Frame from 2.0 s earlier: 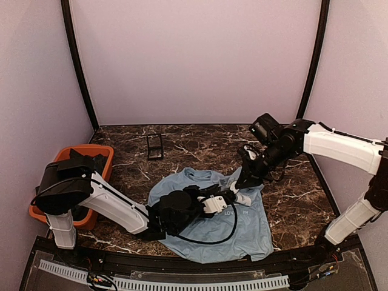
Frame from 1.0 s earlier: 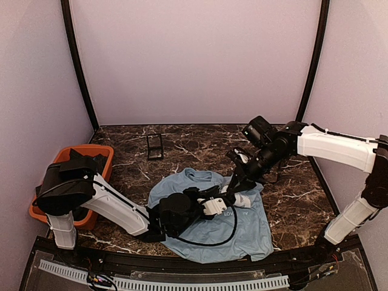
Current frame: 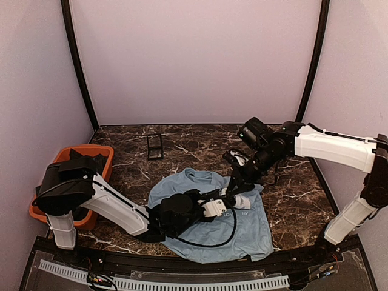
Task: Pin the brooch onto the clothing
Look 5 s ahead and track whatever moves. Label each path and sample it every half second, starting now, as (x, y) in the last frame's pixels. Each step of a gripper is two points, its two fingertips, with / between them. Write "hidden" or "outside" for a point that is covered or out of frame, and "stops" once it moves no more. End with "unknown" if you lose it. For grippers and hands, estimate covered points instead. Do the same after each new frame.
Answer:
robot's right gripper: (227, 194)/(227, 194) (227, 197)/(228, 197) (226, 197)/(227, 197) (224, 198)/(224, 198) (224, 196)/(225, 196) (223, 198)/(223, 198) (221, 202)/(221, 202) (219, 206)/(219, 206) (219, 202)/(220, 202) stops

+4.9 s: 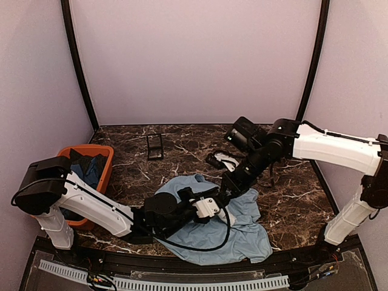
light blue printed T-shirt: (211, 221) (211, 222) (210, 225) (210, 228) stops
round brooch with white back: hidden hidden (222, 207) (220, 215) (218, 218) (217, 221) (219, 222) (219, 222) (219, 223) (221, 221) (223, 218)
robot's left gripper: (217, 187)/(217, 188) (216, 186)/(216, 186) (210, 178)/(217, 189) (203, 174)/(215, 199) (207, 177)/(214, 209) (213, 188)/(212, 219) (214, 198)/(210, 220) (216, 203)/(210, 221) (217, 204)/(213, 219) (220, 204)/(215, 218) (218, 201)/(214, 215)
robot's right gripper: (219, 200)/(220, 200) (218, 200)/(219, 199) (221, 204)/(222, 204) (221, 212)/(221, 212) (220, 217)/(220, 217) (219, 217)/(219, 217) (221, 218)/(221, 218) (222, 219)/(222, 219) (222, 220)/(222, 219) (223, 220)/(224, 219) (226, 212)/(226, 211)

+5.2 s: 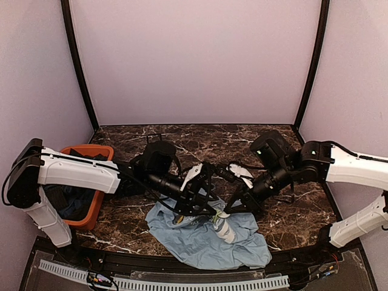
round brooch with white back: (223, 215) (225, 213) (226, 209) (226, 199) (225, 186) (225, 183) (225, 184) (224, 184) (223, 185) (226, 196) (232, 214)
round grey and yellow brooch: (179, 219) (180, 219) (180, 219) (182, 217) (184, 213) (185, 212) (185, 212) (185, 213) (185, 213) hidden (183, 224)
robot's left gripper: (218, 201)/(215, 213) (219, 207)/(218, 209) (220, 206)/(220, 207) (219, 200)/(219, 201) (217, 185)/(217, 186) (217, 183)/(217, 184) (216, 184)/(216, 185) (216, 184)/(216, 185) (214, 183)/(214, 186) (207, 187)/(208, 196) (220, 198)/(222, 211)
robot's right gripper: (225, 211)/(226, 211) (227, 210)/(227, 210) (225, 204)/(229, 194) (233, 204)/(237, 194) (231, 192)/(235, 186) (226, 188)/(228, 185) (226, 188)/(227, 186) (227, 187)/(227, 186) (225, 185)/(225, 185) (231, 197)/(231, 197) (236, 216)/(236, 215)

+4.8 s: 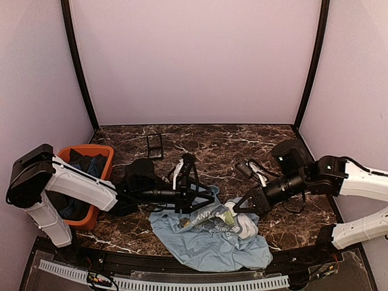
round brooch with white back: (231, 209) (233, 221) (232, 224) (231, 224) (231, 225) (230, 225) (230, 224) (230, 224) (230, 223) stops
robot's left gripper: (211, 191)/(214, 200) (226, 208)/(226, 221) (227, 214)/(226, 225) (228, 218)/(226, 230) (230, 219)/(228, 230) (231, 219)/(229, 230) (232, 219)/(230, 228) (232, 221)/(231, 226) (231, 222)/(231, 225) (232, 219)/(232, 221) (229, 216)/(230, 223)
robot's right gripper: (235, 209)/(235, 209) (237, 220)/(237, 220) (235, 224)/(236, 223) (235, 224)/(235, 224) (235, 225)/(235, 224) (234, 225)/(234, 224) (233, 225)/(233, 225) (233, 225)/(233, 225) (233, 224)/(233, 223) (235, 221)/(235, 221) (235, 221)/(235, 221)

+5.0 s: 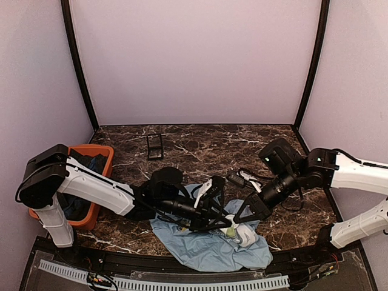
light blue printed T-shirt: (210, 232) (210, 231) (210, 230) (210, 230) (210, 230) (209, 225) (200, 224) (195, 228) (195, 229) (195, 229) (195, 224)
round brooch with white back: (231, 221) hidden hidden hidden (222, 240) (210, 240) (207, 233) (210, 241) (211, 243) (211, 244) (214, 236)
round grey and yellow brooch: (181, 226) (182, 225) (182, 225) (182, 225) (182, 225) (181, 202) (167, 199) (159, 223) (158, 228) (158, 227) (159, 224)
robot's left gripper: (229, 216)/(230, 223) (217, 208)/(220, 222) (187, 174)/(199, 190) (167, 190)/(182, 202) (179, 204)/(187, 210) (182, 185)/(183, 185) (165, 172)/(166, 173) (146, 210)/(153, 214) (145, 187)/(158, 191) (160, 195)/(171, 198) (170, 192)/(171, 192)
robot's right gripper: (235, 221)/(235, 221) (236, 221)/(236, 221) (233, 225)/(232, 211) (226, 184)/(236, 176) (222, 203)/(226, 200) (233, 169)/(233, 169) (229, 172)/(237, 167) (215, 186)/(223, 182) (205, 181)/(215, 176) (215, 204)/(222, 200) (222, 207)/(223, 207)

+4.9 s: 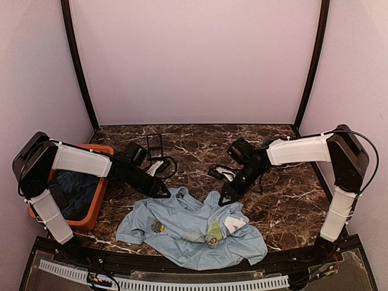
light blue printed T-shirt: (195, 228) (198, 214) (208, 200) (217, 188) (218, 182) (219, 183) (219, 183) (219, 183) (219, 186) (221, 190) (222, 191)
round brooch with white back: (212, 241) (221, 221) (230, 194) (235, 169) (235, 159) (236, 160) (236, 160) (236, 160) (235, 162) (232, 164) (230, 166)
round grey and yellow brooch: (158, 227) (161, 215) (172, 199) (182, 180) (186, 167) hidden hidden hidden hidden hidden hidden
robot's left gripper: (168, 195)/(170, 196) (169, 173)/(169, 173) (162, 145)/(162, 146) (178, 140)/(178, 141) (184, 118)/(191, 122) (173, 117)/(192, 126) (176, 166)/(194, 178) (184, 176)/(199, 186) (186, 196)/(198, 205) (189, 213)/(198, 220) (185, 213)/(201, 225)
robot's right gripper: (220, 205)/(221, 204) (231, 181)/(231, 180) (273, 147)/(274, 147) (278, 149)/(279, 149) (266, 138)/(279, 138) (244, 152)/(260, 149) (238, 176)/(252, 173) (235, 130)/(239, 131) (234, 143)/(237, 144) (239, 142)/(242, 143) (236, 141)/(245, 144)

